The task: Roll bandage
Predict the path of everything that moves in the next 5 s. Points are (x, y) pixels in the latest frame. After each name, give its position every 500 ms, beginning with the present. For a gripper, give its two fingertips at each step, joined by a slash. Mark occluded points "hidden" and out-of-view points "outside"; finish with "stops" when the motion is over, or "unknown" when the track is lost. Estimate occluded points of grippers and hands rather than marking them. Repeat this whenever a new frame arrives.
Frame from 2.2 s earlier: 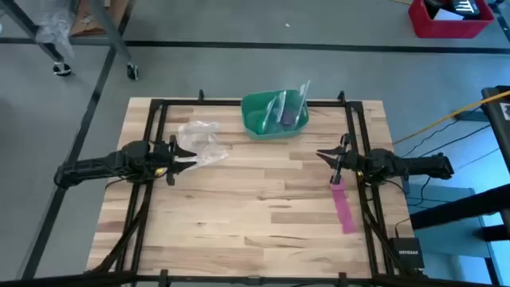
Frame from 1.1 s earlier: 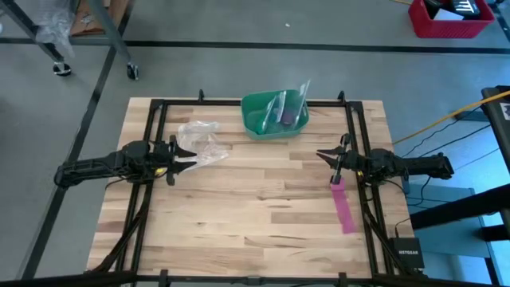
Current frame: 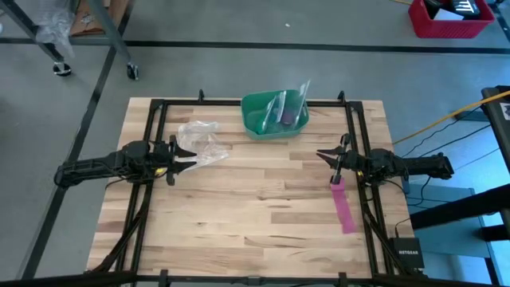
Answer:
robot's right gripper: (316, 154)/(317, 151) (316, 154)/(317, 151) (316, 154)/(317, 151) (316, 153)/(317, 150) (323, 150)/(323, 147) (319, 160)/(319, 158) (339, 172)/(338, 170) (346, 177)/(345, 174) (341, 173)/(341, 170) (334, 178)/(334, 176) (336, 189)/(336, 179)

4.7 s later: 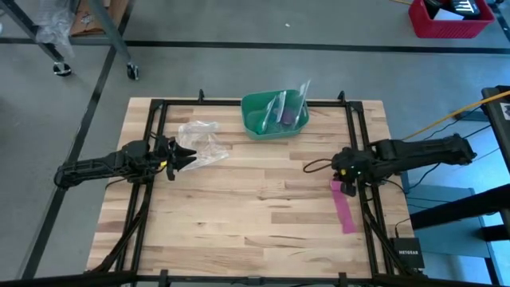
robot's right gripper: (334, 180)/(334, 176) (338, 196)/(337, 185) (337, 188)/(336, 176) (338, 196)/(337, 185) (337, 192)/(336, 181) (338, 179)/(338, 167) (340, 175)/(340, 172) (341, 174)/(341, 173) (341, 181)/(341, 180) (341, 192)/(341, 191) (337, 184)/(337, 183)

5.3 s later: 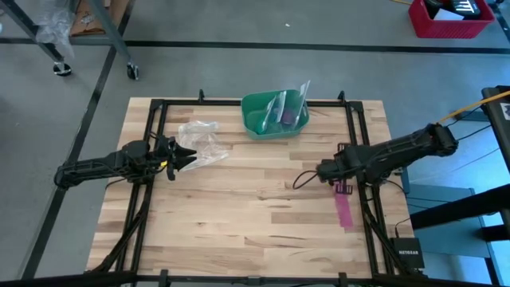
pink bandage: (343, 205) (343, 205) (343, 209) (343, 207) (342, 206) (341, 205) hidden hidden (349, 222) stops
robot's left gripper: (197, 153)/(197, 158) (197, 153)/(197, 158) (197, 153)/(197, 158) (197, 153)/(197, 158) (197, 153)/(197, 158) (197, 153)/(197, 158) (197, 153)/(197, 158) (197, 153)/(197, 158) (199, 161)/(198, 164) (205, 163)/(203, 169) (215, 157)/(214, 163)
robot's right gripper: (341, 170)/(341, 170) (340, 177)/(340, 176) (341, 195)/(341, 195) (340, 197)/(340, 197) (343, 181)/(343, 181) (341, 191)/(341, 191) (345, 214)/(345, 214) (352, 231)/(352, 231) (325, 205)/(325, 205) (317, 192)/(317, 192) (312, 176)/(312, 176)

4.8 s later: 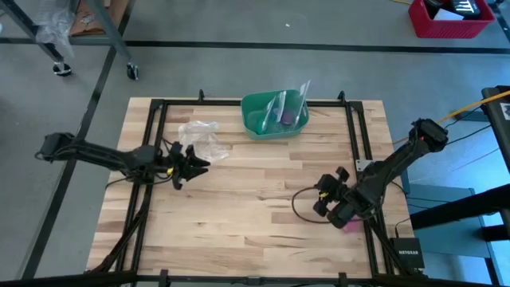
clear plastic zip bag: (201, 145) (201, 145) (201, 145) (201, 145) (201, 145) (201, 145) (201, 145) (201, 145) (199, 143) (206, 149) (228, 164)
robot's left gripper: (211, 164)/(210, 169) (216, 142)/(218, 148) (203, 160)/(206, 166) (198, 159)/(200, 166) (199, 148)/(203, 153) (195, 146)/(199, 151) (192, 163)/(195, 168) (189, 165)/(191, 171) (195, 168)/(196, 168) (212, 172)/(212, 172) (217, 182)/(217, 182)
robot's right gripper: (315, 185)/(315, 185) (309, 167)/(310, 167) (299, 165)/(299, 165) (286, 155)/(286, 155) (283, 147)/(283, 147) (280, 153)/(280, 153) (280, 153)/(280, 153) (280, 153)/(280, 153) (280, 153)/(280, 153) (280, 153)/(280, 153) (267, 162)/(267, 162)

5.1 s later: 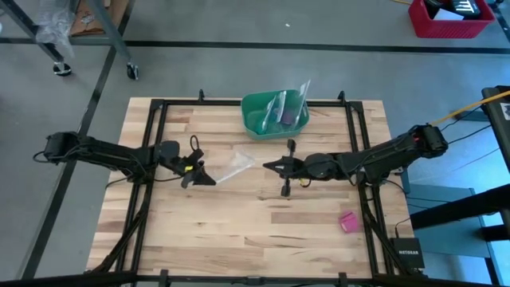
clear plastic zip bag: (232, 167) (236, 188) stops
robot's left gripper: (216, 185)/(216, 185) (211, 195)/(211, 195) stops
robot's right gripper: (263, 165)/(263, 164) (256, 173)/(257, 164) (255, 177)/(255, 166) (254, 179)/(254, 169) (254, 178)/(253, 171) (248, 180)/(248, 176) (244, 184)/(244, 181) (247, 195)/(245, 186) (250, 191)/(246, 182) (252, 189)/(248, 181) (257, 177)/(254, 169)

